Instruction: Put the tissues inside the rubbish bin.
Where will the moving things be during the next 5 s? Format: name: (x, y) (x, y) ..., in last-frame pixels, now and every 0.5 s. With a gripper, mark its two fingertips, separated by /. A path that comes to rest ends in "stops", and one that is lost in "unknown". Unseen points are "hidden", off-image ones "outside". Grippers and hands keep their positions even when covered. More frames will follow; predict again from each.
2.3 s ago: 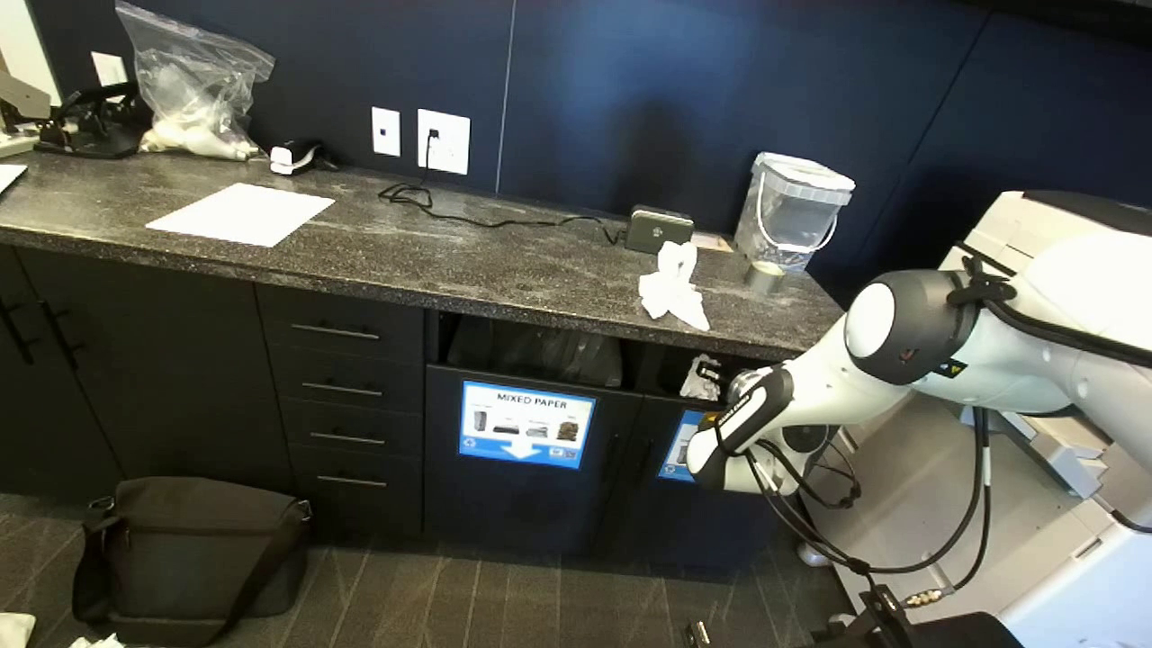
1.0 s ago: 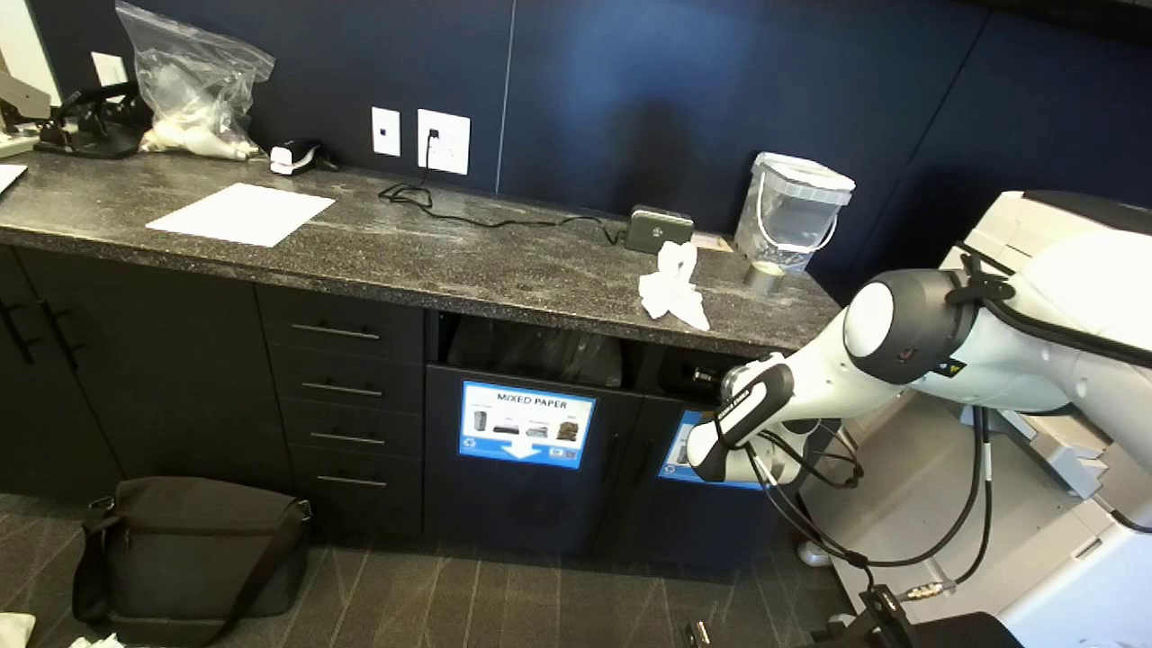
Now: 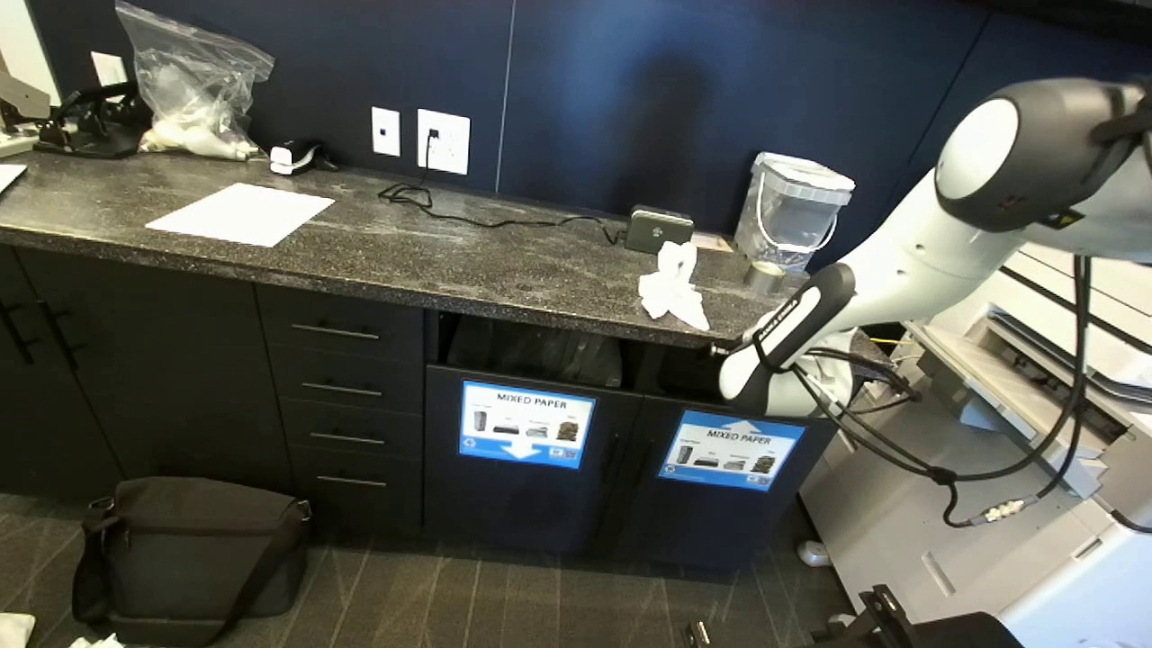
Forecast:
gripper: (741, 372)/(701, 365) (722, 353)/(679, 349) (726, 296)/(679, 301) (717, 263)/(673, 269) (696, 281)/(655, 278) (689, 272)/(649, 270) (686, 282)/(647, 280) (679, 286)/(647, 285) (668, 286)/(658, 286) (670, 287)/(663, 287) (684, 298)/(678, 299)

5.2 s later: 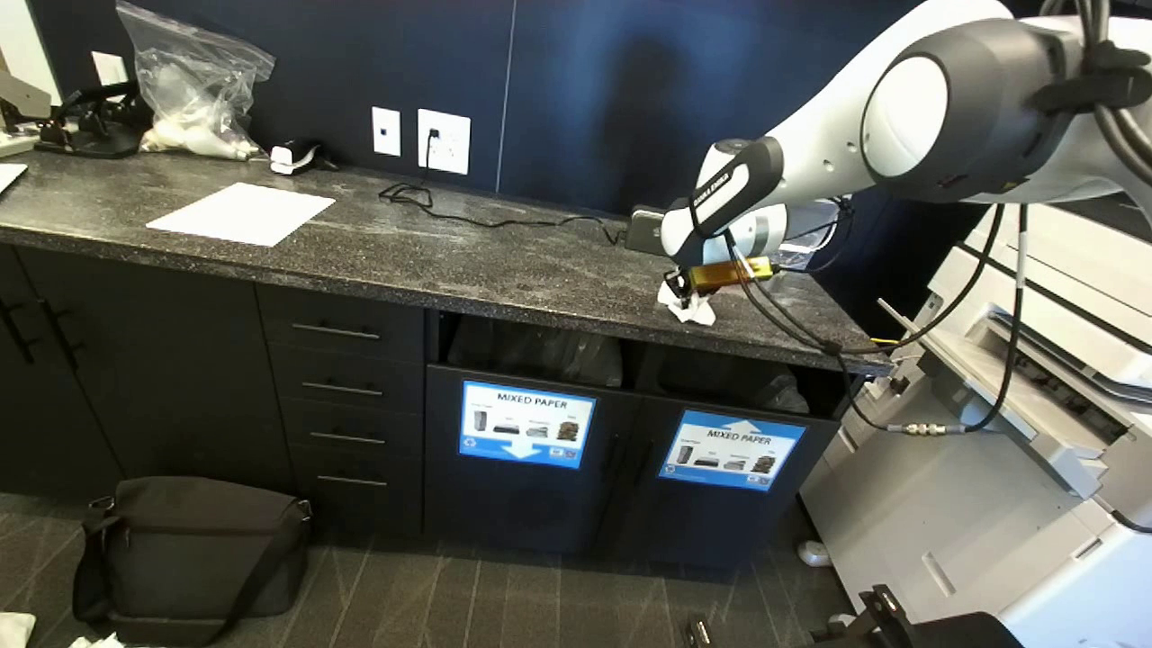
crumpled white tissue: (686, 301) (714, 329) (724, 373) (727, 411) (721, 408) (720, 398) (717, 391) (714, 377) (711, 372) (708, 372) hidden
gripper: (693, 306)/(686, 306) (721, 331)/(714, 332) (740, 379)/(732, 379) (734, 411)/(726, 412) (725, 410)/(717, 410) (722, 405)/(715, 405) (717, 397)/(710, 395) (714, 379)/(708, 377) (717, 368)/(710, 366) (719, 376)/(701, 369) (723, 386)/(687, 373)

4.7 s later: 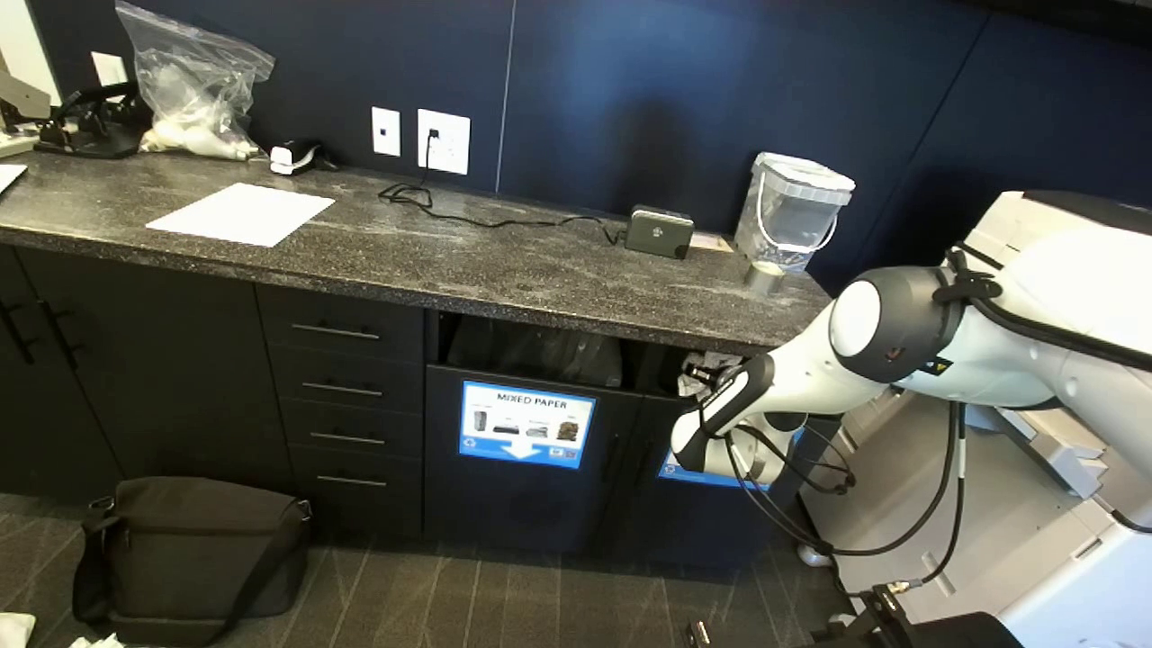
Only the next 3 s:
gripper: (721, 380)/(694, 370) (721, 387)/(685, 375) (714, 384)/(678, 376) (734, 368)/(696, 362) (735, 375)/(696, 370) (775, 358)/(730, 356) (854, 330)/(802, 328)

